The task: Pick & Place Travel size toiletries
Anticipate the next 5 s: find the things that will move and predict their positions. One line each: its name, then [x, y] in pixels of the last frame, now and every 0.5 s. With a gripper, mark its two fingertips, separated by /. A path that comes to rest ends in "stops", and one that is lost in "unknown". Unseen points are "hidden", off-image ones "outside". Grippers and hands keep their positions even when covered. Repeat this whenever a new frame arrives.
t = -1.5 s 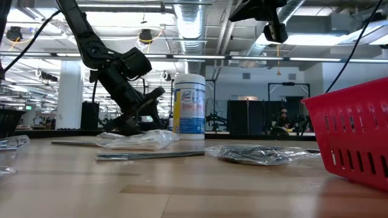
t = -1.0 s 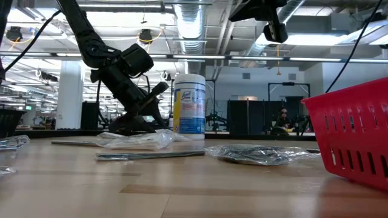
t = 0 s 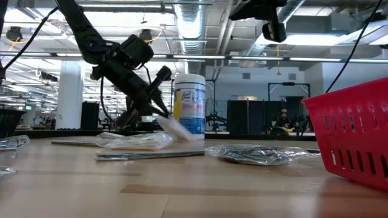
white pads in clear bag: [176, 129] [185, 104] [193, 80] [201, 57] [206, 43] [208, 35] [208, 33] [209, 30] [210, 28] [211, 26] [213, 19]
robot's left gripper: [172, 118]/[172, 118] [185, 79]/[185, 79] [191, 59]/[191, 59] [196, 39]/[196, 39] [201, 18]/[201, 18] [202, 17]/[202, 17] [204, 6]/[204, 6] [205, 10]/[205, 10] [205, 10]/[205, 10] [205, 10]/[205, 10] outside
robot's right gripper: [229, 25]/[229, 25] [230, 17]/[230, 17] outside/[223, 1] [225, 15]/[228, 26] [218, 30]/[223, 37] [216, 29]/[222, 35] [216, 28]/[222, 35] [214, 25]/[220, 32] stops

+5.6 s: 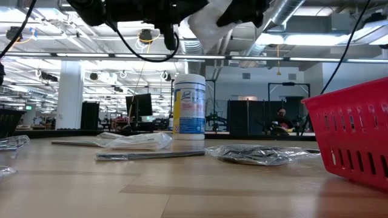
white pads in clear bag: [212, 21] [242, 27] [318, 7] hidden hidden hidden hidden hidden hidden hidden hidden
robot's left gripper: [208, 2]/[208, 2] [206, 12]/outside [206, 11]/outside outside outside outside outside outside outside outside outside
robot's right gripper: [218, 31]/[218, 31] [250, 34]/[250, 34] [336, 3]/[336, 3] outside outside outside stops

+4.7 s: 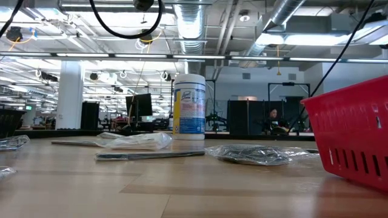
robot's left gripper: outside outside outside outside outside outside outside outside [225, 2]/outside [198, 21]/[202, 6] [173, 48]/[180, 38]
robot's right gripper: outside outside outside outside outside outside outside outside outside outside/[283, 0] [265, 5]/[265, 9]

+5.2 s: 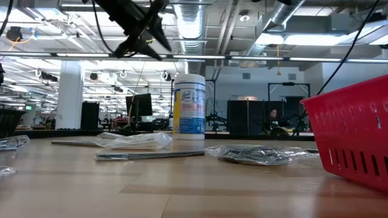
small clear toiletry packet: [118, 137] [118, 137] [118, 137] [118, 137] [118, 137] [118, 137] [129, 138] [155, 140] [184, 142] [184, 142] [192, 143]
robot's left gripper: [164, 59]/[172, 51] [151, 80]/[152, 80] [123, 105]/[123, 105] [118, 127]/[118, 127] [121, 132]/[121, 132] [119, 131]/[119, 131] [125, 141]/[125, 141] [172, 143]/[172, 143] [191, 98]/[191, 98] [154, 129]/[154, 129] [177, 148]/[177, 148]
robot's right gripper: [250, 2]/[251, 7] outside outside outside outside outside outside [223, 1]/[225, 6] [238, 39]/[241, 43] [241, 81]/[244, 83] [230, 65]/[231, 66]

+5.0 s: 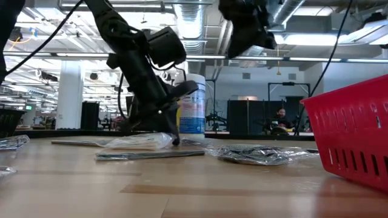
small clear toiletry packet: [192, 143] [222, 145] [222, 145] [222, 145] [221, 145] [220, 145] [225, 143] [229, 142] [261, 102] [301, 51] hidden
robot's left gripper: [177, 148]/[177, 148] [215, 108]/[215, 108] [200, 88]/[200, 88] [183, 93]/[183, 93] [180, 79]/[180, 79] [181, 78]/[181, 78] [181, 78]/[181, 78] [183, 77]/[183, 77] [184, 75]/[184, 75] [189, 64]/[189, 64] [185, 38]/[185, 38]
robot's right gripper: [230, 65]/[231, 66] [242, 84]/[243, 84] [221, 108]/[225, 114] [206, 124]/[213, 126] [214, 152]/[222, 151] [210, 162]/[220, 161] [217, 168]/[222, 164] [220, 167]/[221, 167] [250, 114]/[250, 114] [314, 56]/[315, 57] outside

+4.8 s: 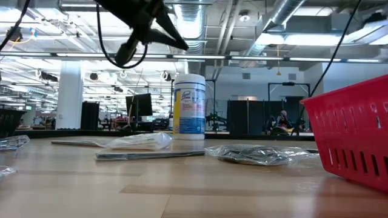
robot's left gripper: [188, 48]/[188, 48] [184, 26]/[184, 26] [182, 18]/[182, 18] [182, 17]/[182, 17] [183, 15]/[183, 15] [183, 15]/[183, 15] [183, 12]/[183, 12] [182, 10]/[182, 10] [186, 14]/[186, 14] [195, 28]/[195, 28] [200, 39]/[200, 39]

